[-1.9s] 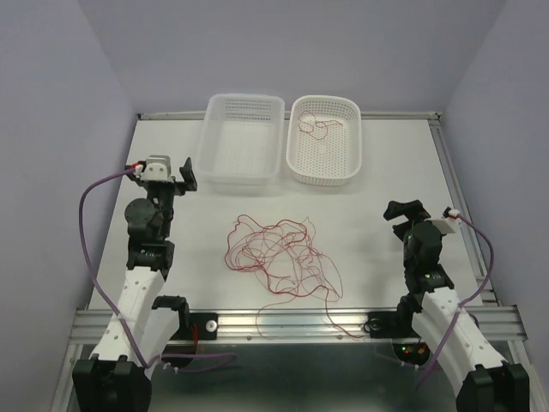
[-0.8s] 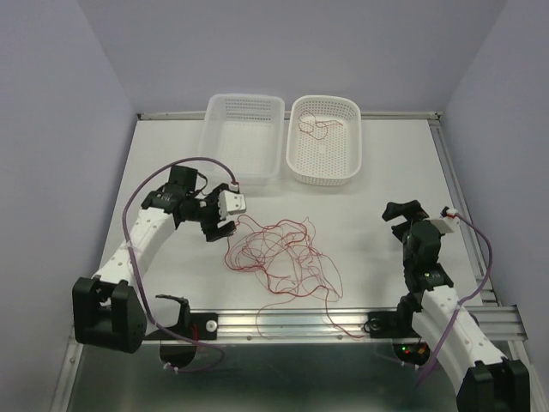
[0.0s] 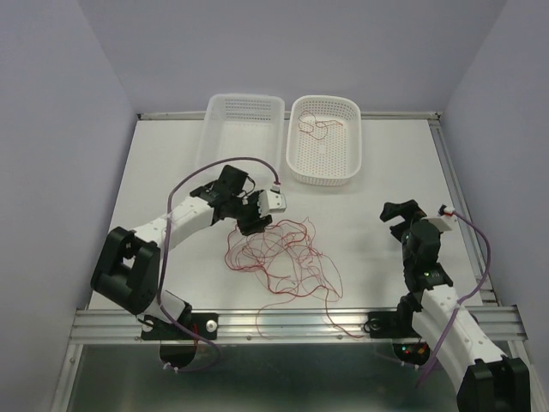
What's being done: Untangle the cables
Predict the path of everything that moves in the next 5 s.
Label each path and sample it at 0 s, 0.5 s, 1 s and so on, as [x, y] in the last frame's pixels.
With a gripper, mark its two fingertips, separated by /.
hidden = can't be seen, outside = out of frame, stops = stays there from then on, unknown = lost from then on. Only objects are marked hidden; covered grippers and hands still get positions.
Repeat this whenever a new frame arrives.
long red cable: [290, 259] [290, 259] [288, 254] [281, 245] [271, 236] [269, 234] [269, 234] [267, 222] [263, 187] [262, 183] [252, 185]
thin red cable: [276, 250] [276, 250] [276, 248] [274, 241] [267, 234] [265, 233] [265, 233] [267, 229] [266, 211] [263, 223] [261, 229]
thin red cable: [282, 271] [282, 271] [282, 270] [280, 266] [275, 261] [274, 260] [274, 260] [274, 258] [270, 246] [265, 251] [262, 253]
tangle of red cables: [280, 255] [280, 255] [280, 252] [276, 244] [268, 239] [267, 238] [267, 238] [269, 236] [266, 216] [260, 227] [257, 232]
robot's left gripper: [262, 218]/[264, 231] [263, 224]/[263, 224] [261, 171]/[261, 171] [249, 134]/[249, 134] [239, 117]/[239, 117] [240, 121]/[240, 121] [242, 122]/[242, 122] [222, 112]/[222, 112] [176, 104]/[176, 104] [115, 114]/[115, 114] [89, 93]/[89, 93]
robot's right gripper: [388, 203]/[406, 220] [381, 201]/[400, 216] [331, 212]/[347, 209] [284, 202]/[296, 189] [256, 211]/[265, 191] [249, 195]/[261, 177] [242, 196]/[249, 181] [265, 180]/[265, 180] [343, 164]/[343, 164] [403, 166]/[403, 166] [410, 167]/[429, 179]

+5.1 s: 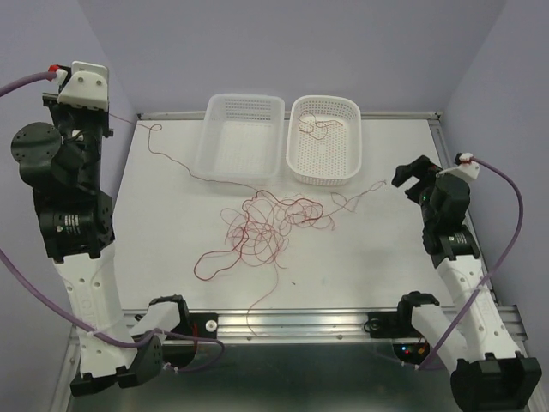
long red cable: [250, 185] [240, 180] [230, 174] [228, 173] [234, 185] [240, 200] [250, 204] [246, 208] [242, 199] [224, 180] [189, 147]
robot's left gripper: [88, 81]/[88, 81] [113, 40]/[113, 40] [122, 34]/[122, 34] [109, 25]/[109, 25] [139, 65]/[139, 65] [162, 124]/[181, 134] [194, 139]/[206, 163] [229, 169]/[229, 169] [220, 155]/[220, 155] [186, 111]/[186, 111] [119, 59]/[119, 59]
robot's right gripper: [399, 167]/[424, 182] [290, 195]/[309, 182] [237, 184]/[251, 163] [229, 191]/[235, 179] [235, 183]/[235, 183] [229, 184]/[229, 184] [229, 184]/[229, 184] [226, 185]/[226, 185] [226, 193]/[231, 182] [238, 214]/[242, 205] [244, 218]/[248, 211]

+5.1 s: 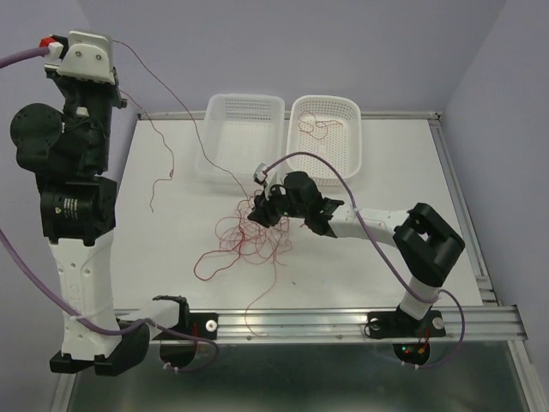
long red cable: [181, 140] [158, 125] [149, 119] [153, 126] [164, 133] [182, 143] [218, 166] [237, 177] [247, 176] stops
robot's left gripper: [99, 41]/[99, 41] outside outside [68, 22]/[68, 22] [83, 30]/[83, 30] [121, 65]/[121, 65] [209, 130]/[209, 130] [227, 144]/[227, 144] [232, 152]/[236, 159] [236, 155]/[236, 155] [229, 141]/[229, 141]
robot's right gripper: [247, 218]/[251, 211] [261, 227]/[269, 217] [279, 234]/[295, 222] [256, 219]/[270, 196] [221, 217]/[228, 194] [217, 198]/[217, 198] [218, 166]/[218, 166] [231, 147]/[231, 147] [235, 142]/[235, 142] [229, 150]/[229, 150] [223, 164]/[241, 143]

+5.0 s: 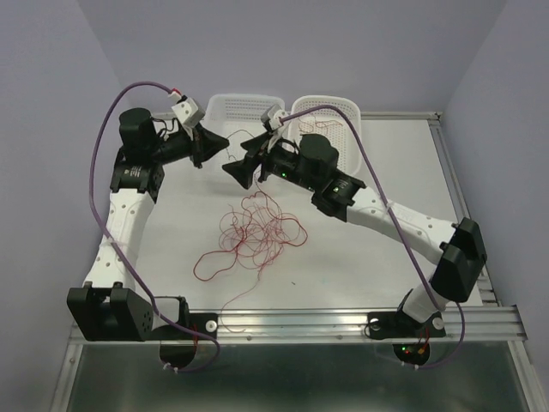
long red cable: [248, 177] [222, 137] [211, 99] [190, 87] [186, 90] [207, 102] [259, 45] [300, 50] [315, 93] [324, 124] [320, 143]
robot's left gripper: [228, 141]/[228, 141] [186, 66]/[186, 66] [141, 25]/[141, 25] outside [88, 6]/[88, 6] [129, 16]/[129, 16] outside [278, 35]/[278, 35] [303, 75]/[303, 75] [304, 110]/[307, 111] [294, 110]/[308, 114]
robot's right gripper: [223, 164]/[241, 143] [237, 190]/[254, 172] [242, 196]/[248, 190] [242, 210]/[260, 189] [208, 170]/[218, 152] [233, 131]/[233, 131] outside [325, 16]/[325, 16] [342, 71]/[342, 71] [339, 111]/[339, 111] [332, 148]/[333, 149]

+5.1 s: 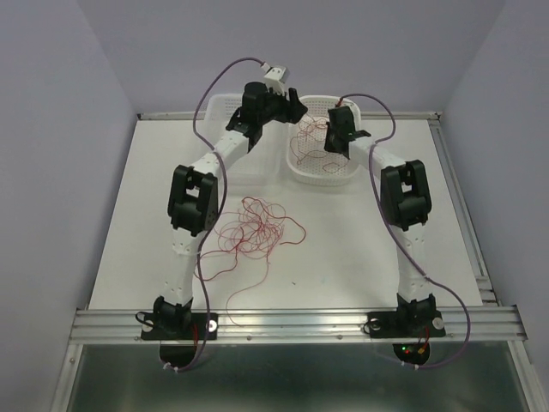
thin red cable: [250, 227] [250, 227] [250, 227] [250, 227] [250, 227] [250, 227] [251, 225] [251, 206] [245, 145] [244, 93] [258, 83]
robot's left gripper: [292, 104]/[307, 108] [265, 58]/[285, 69] [224, 130]/[243, 153] [227, 169]/[236, 194] [239, 179]/[234, 198] [250, 196]/[244, 209] [251, 208]/[251, 208] [250, 177]/[250, 177] [233, 100]/[233, 100] [179, 39]/[179, 39] [230, 34]/[230, 34]
robot's right gripper: [331, 146]/[333, 147] [327, 117]/[347, 119] [287, 155]/[304, 151] [295, 195]/[311, 189] [296, 193]/[313, 187] [297, 193]/[315, 187] [296, 194]/[314, 187] [292, 207]/[308, 198] [272, 196]/[284, 179] [256, 172]/[269, 155] [273, 175]/[289, 157]

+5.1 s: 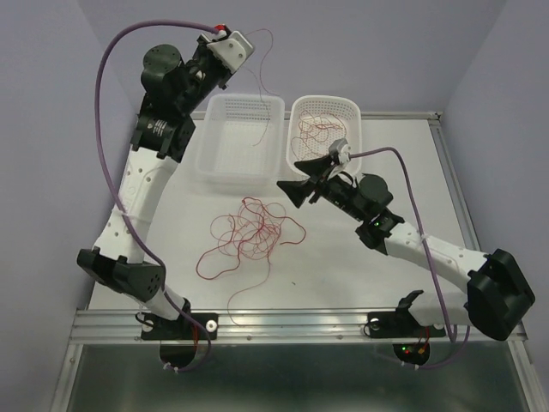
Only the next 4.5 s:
thin red cable: [262, 81] [244, 113] [246, 133] [248, 141] stops
thin red cable: [254, 248] [254, 248] [254, 248] [254, 248] [254, 248] [257, 246] [260, 224] [267, 191] [272, 164] [278, 134]
tangle of red cables: [249, 234] [249, 234] [249, 234] [249, 234] [249, 234] [249, 234] [252, 229] [258, 223] [263, 220] [266, 218]
robot's left gripper: [237, 39]/[237, 39] [228, 72]/[228, 72] [233, 113]/[236, 116] [217, 103]/[230, 121] [231, 150]/[240, 170] [235, 154]/[242, 173] [253, 161]/[258, 181] [261, 172]/[267, 191] [265, 163]/[271, 184] [284, 163]/[287, 178]
robot's right gripper: [277, 180]/[294, 162] [291, 185]/[310, 169] [289, 195]/[310, 183] [279, 205]/[292, 196] [276, 217]/[287, 212] [279, 225]/[279, 225] [280, 178]/[280, 178] [287, 137]/[287, 137] [286, 96]/[286, 96] [292, 72]/[292, 72]

